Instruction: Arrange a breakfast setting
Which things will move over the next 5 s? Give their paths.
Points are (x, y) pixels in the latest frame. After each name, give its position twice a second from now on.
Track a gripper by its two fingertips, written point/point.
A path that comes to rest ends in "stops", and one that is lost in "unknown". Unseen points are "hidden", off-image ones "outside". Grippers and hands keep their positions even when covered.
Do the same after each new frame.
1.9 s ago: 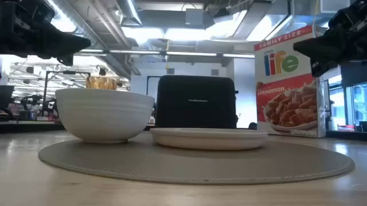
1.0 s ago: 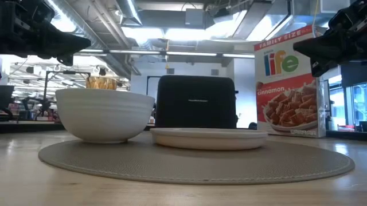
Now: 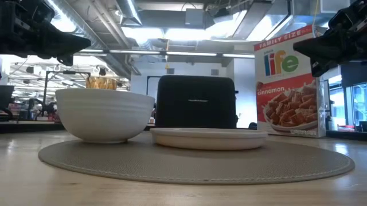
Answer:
robot's left gripper: (90, 43)/(90, 43) (90, 43)/(90, 43) (92, 41)/(92, 41) (92, 20)/(92, 20) (93, 13)/(93, 13) (110, 5)/(110, 1) (130, 14)/(133, 7) (148, 5)/outside (167, 25)/(172, 19) (167, 32)/(173, 25) (170, 26)/(176, 19)
robot's right gripper: (296, 44)/(296, 44) (296, 44)/(296, 44) (296, 44)/(296, 44) outside outside outside outside outside outside (293, 6)/(301, 11) outside/(310, 4)

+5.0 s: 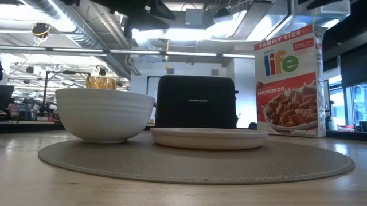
Life cinnamon cereal box: (290, 84) (290, 84) (290, 84) (290, 84) (282, 82) (273, 80) stops
robot's left gripper: (170, 26)/(176, 19) (172, 27)/(177, 23) (173, 29)/(178, 25) (175, 30)/(179, 25) (175, 24)/(182, 16) (175, 26)/(184, 14) (178, 35)/(187, 23) (179, 41)/(188, 31) (179, 40)/(188, 32) (188, 37)/(199, 29) (228, 30)/(239, 23)
robot's right gripper: outside/(310, 4) (295, 2)/(301, 5) (276, 33)/(285, 35) (279, 50)/(280, 50) (284, 16)/(284, 16) (289, 3)/(291, 6) outside/(322, 6) (322, 59)/(325, 73) (310, 60)/(305, 68) (302, 50)/(299, 63) (315, 59)/(311, 69)

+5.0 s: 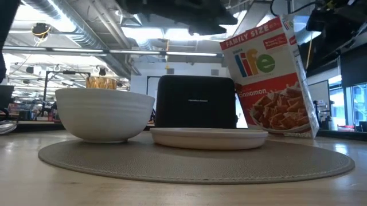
robot's left gripper: (228, 30)/(239, 23) (251, 29)/(265, 26) (237, 34)/(252, 31) (235, 35)/(250, 33) (238, 34)/(252, 32) (243, 34)/(257, 30) (255, 38)/(270, 34) (272, 59)/(288, 56) (263, 67)/(279, 64) (287, 58)/(299, 56) (282, 60)/(295, 59)
robot's right gripper: (315, 59)/(311, 69) (299, 50)/(296, 58) (300, 47)/(296, 54) (289, 50)/(289, 55) (281, 53)/(289, 56) (280, 51)/(291, 57) (286, 43)/(298, 51) (283, 38)/(296, 48) (282, 40)/(294, 49) (280, 43)/(293, 52) (278, 56)/(292, 58)

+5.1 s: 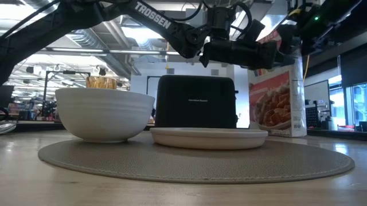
Life cinnamon cereal box: (276, 81) (275, 52) (274, 22) (272, 6) (271, 0) (266, 0) (236, 0) (199, 0) (150, 0) (145, 7) (148, 13)
robot's left gripper: (283, 61)/(295, 59) (267, 53)/(281, 50) (215, 34)/(225, 27) (229, 12)/outside (231, 1)/outside outside outside outside outside (121, 1)/outside (131, 8)/(119, 9)
robot's right gripper: (277, 56)/(292, 57) (285, 56)/(286, 56) (293, 9)/(293, 9) outside outside outside outside outside outside outside outside

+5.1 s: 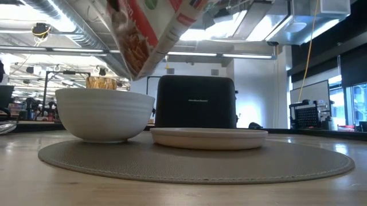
Life cinnamon cereal box: (149, 14) (143, 17) (138, 23) (134, 27) (129, 30) (123, 32) (115, 31) (111, 30) (108, 30) stops
robot's left gripper: (133, 10)/(120, 11) (132, 12)/(120, 14) (129, 19)/(117, 21) (131, 25)/(119, 27) (129, 36)/(118, 38) (132, 36)/(121, 38) (133, 32)/(122, 35) (135, 26)/(123, 29) (135, 23)/(124, 26) (136, 21)/(125, 24) (137, 18)/(127, 22)
robot's right gripper: outside outside outside outside/(195, 2) (155, 18)/(162, 32) (142, 37)/(151, 48) (144, 44)/(154, 54) (145, 45)/(155, 54) stops

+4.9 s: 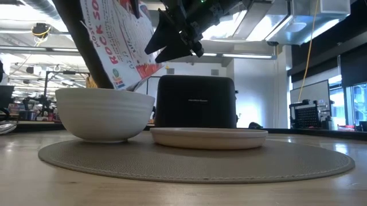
robot's left gripper: (137, 18)/(127, 22) (138, 15)/(127, 19) (137, 20)/(126, 23) (139, 19)/(129, 23) (141, 15)/(131, 19) (141, 14)/(131, 18) (140, 16)/(129, 20) (139, 22)/(128, 25) (136, 29)/(124, 32) (134, 34)/(123, 37) (134, 36)/(123, 38)
robot's right gripper: (146, 46)/(156, 55) (147, 48)/(157, 57) (147, 48)/(158, 57) (147, 49)/(158, 58) (148, 50)/(159, 58) (149, 50)/(159, 59) (149, 50)/(160, 59) (148, 49)/(159, 59) (151, 17)/(163, 30) (156, 7)/(168, 21) (156, 6)/(167, 21)

